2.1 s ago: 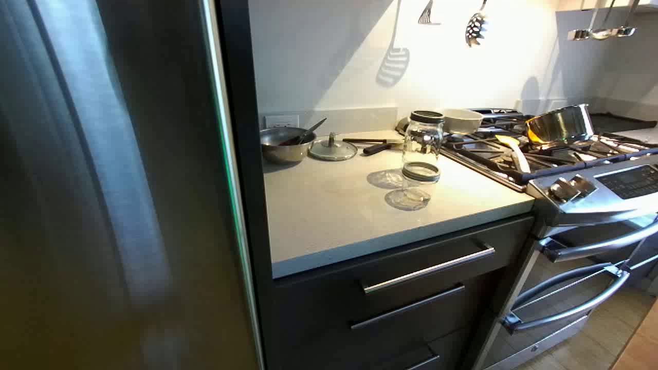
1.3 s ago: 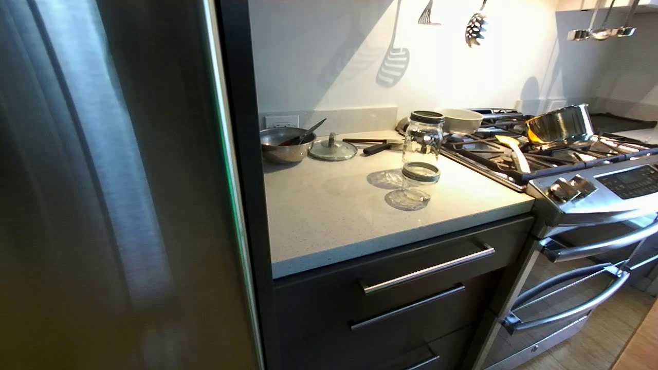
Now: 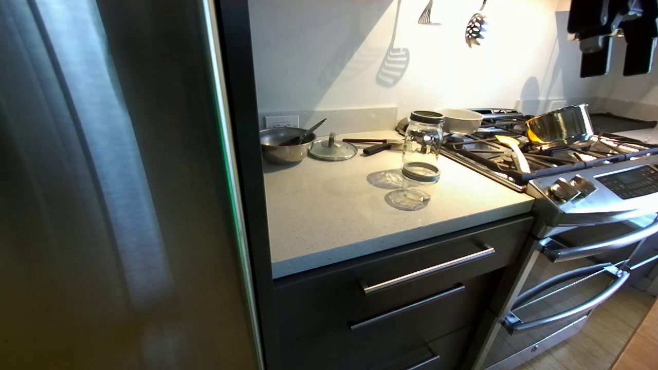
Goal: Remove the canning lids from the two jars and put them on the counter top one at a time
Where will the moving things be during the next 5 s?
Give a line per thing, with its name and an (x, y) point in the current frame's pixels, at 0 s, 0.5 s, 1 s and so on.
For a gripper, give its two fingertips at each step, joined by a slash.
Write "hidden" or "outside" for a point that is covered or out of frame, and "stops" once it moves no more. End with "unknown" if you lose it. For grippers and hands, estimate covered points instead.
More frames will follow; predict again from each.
gripper: (634, 75)/(595, 77) (610, 62)/(568, 74) (599, 69)/(556, 79) (599, 71)/(554, 79) (559, 92)/(517, 91) (513, 104)/(478, 99) (491, 113)/(458, 109) (475, 114)/(443, 109) (460, 117)/(440, 114) (456, 117)/(441, 115) (455, 118)/(433, 114)

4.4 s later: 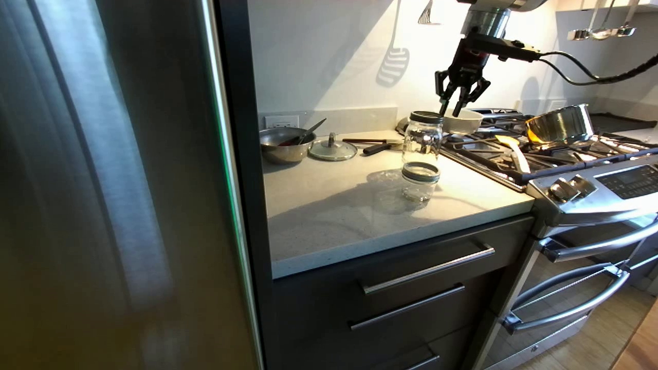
dark canning lid ring: (427, 117) (426, 117) (426, 117) (426, 116) (425, 115) (425, 114) (425, 109) (422, 100) (401, 101) (382, 121) (372, 131)
gripper: (455, 117)/(443, 115) (458, 118)/(433, 113) (445, 119)/(438, 117) (444, 117)/(438, 116) (442, 115)/(439, 115) (442, 114)/(439, 114) (442, 109)/(439, 109) (440, 94)/(437, 94) (413, 91)/(410, 92) (392, 116)/(390, 116) (392, 117)/(390, 117)

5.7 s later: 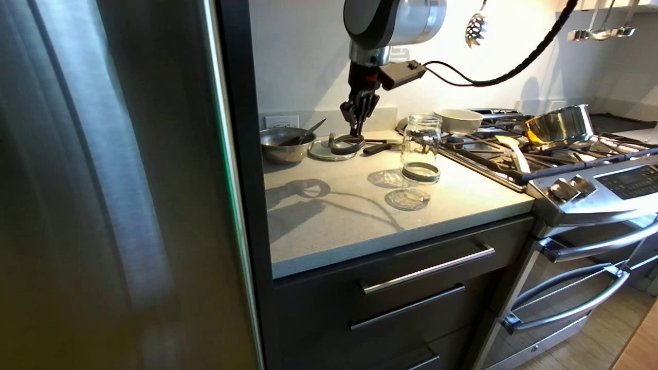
dark canning lid ring: (347, 145) (335, 167) (332, 177) stops
gripper: (356, 134)/(354, 135) (342, 156)/(341, 158) (340, 165)/(338, 166) (341, 167)/(336, 170) (341, 141)/(323, 150) (357, 128)/(333, 136) (358, 130)/(334, 138) (362, 129)/(335, 135) (384, 130)/(354, 137) (409, 133)/(380, 142) (429, 134)/(401, 143)

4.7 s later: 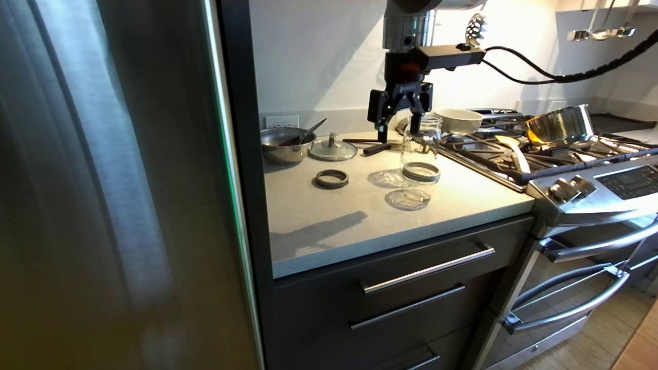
gripper: (413, 133)/(383, 142) (441, 137)/(414, 145) (449, 146)/(422, 153) (454, 154)/(427, 160) (456, 158)/(433, 162) (454, 161)/(432, 164) (446, 165)/(428, 167) (442, 168)/(427, 170) stops

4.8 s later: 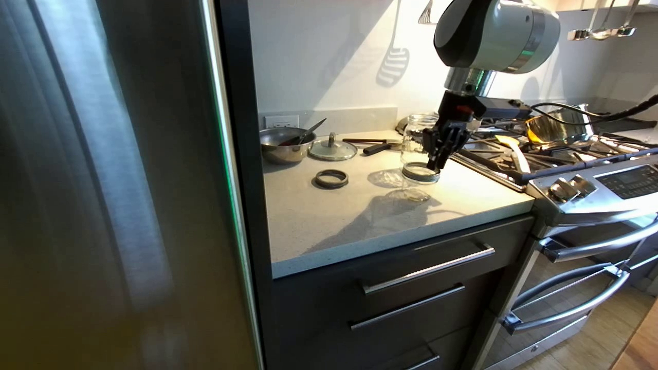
silver canning lid ring: (421, 172) (421, 172) (421, 172) (423, 171) (428, 158) (431, 159) (434, 160) (442, 161) (468, 163) (491, 166) (499, 175)
gripper: (438, 168)/(430, 170) (438, 169)/(431, 169) (437, 169)/(432, 169) (435, 169)/(432, 169) (434, 169)/(432, 169) (433, 167)/(432, 167) (433, 165)/(432, 166) (448, 172)/(447, 172) (477, 173)/(476, 173) (499, 173)/(498, 173) (508, 181)/(507, 181)

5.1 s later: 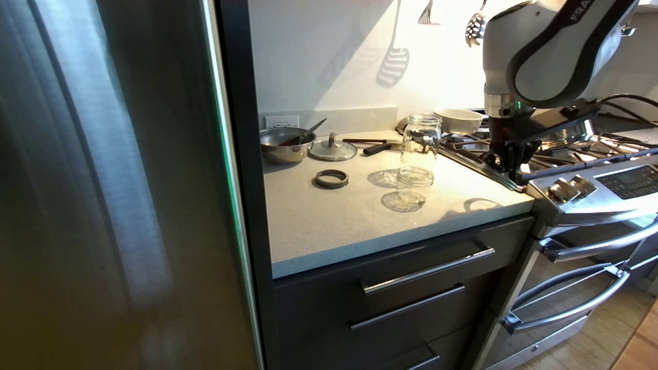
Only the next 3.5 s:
silver canning lid ring: (500, 177) (495, 182) (493, 190) (493, 195) stops
gripper: (509, 182)/(508, 183) (509, 188)/(508, 188) (504, 189)/(501, 190) (505, 189)/(496, 192) (504, 167)/(475, 178) (509, 127)/(470, 141) (515, 87)/(470, 98) (522, 66)/(473, 74)

